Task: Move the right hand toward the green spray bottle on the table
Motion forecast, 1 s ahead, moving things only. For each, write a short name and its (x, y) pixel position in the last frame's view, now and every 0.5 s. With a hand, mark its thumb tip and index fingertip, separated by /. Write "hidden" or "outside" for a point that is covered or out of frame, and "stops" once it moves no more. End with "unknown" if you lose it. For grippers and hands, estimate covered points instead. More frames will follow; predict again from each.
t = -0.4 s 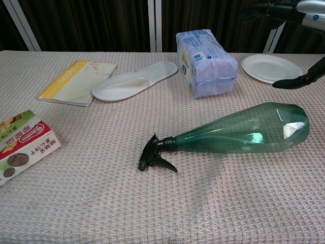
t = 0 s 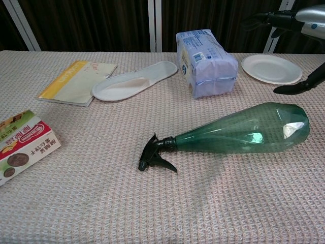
five-fingered robot hand: (274, 91)/(241, 23) (194, 105)/(145, 60) (124, 155)/(40, 151)

